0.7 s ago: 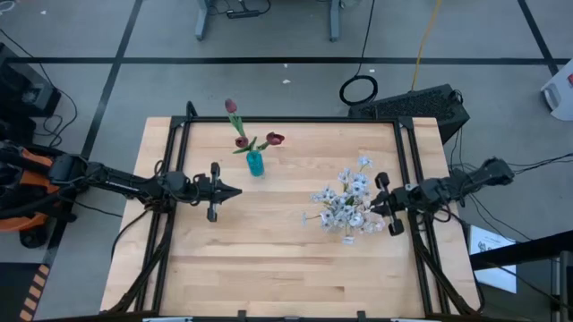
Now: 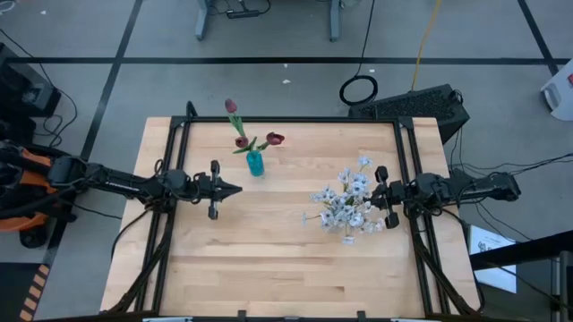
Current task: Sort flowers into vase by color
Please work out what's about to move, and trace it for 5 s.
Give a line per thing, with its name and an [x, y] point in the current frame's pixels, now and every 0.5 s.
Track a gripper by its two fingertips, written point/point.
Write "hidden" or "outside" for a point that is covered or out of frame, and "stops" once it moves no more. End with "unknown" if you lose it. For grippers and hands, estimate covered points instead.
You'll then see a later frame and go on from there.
robot's left gripper: [242, 190]/[242, 190] [242, 190]/[242, 190] [240, 189]/[240, 190] [239, 186]/[239, 186] [235, 188]/[235, 188] [230, 188]/[230, 188] [225, 186]/[225, 186] stops

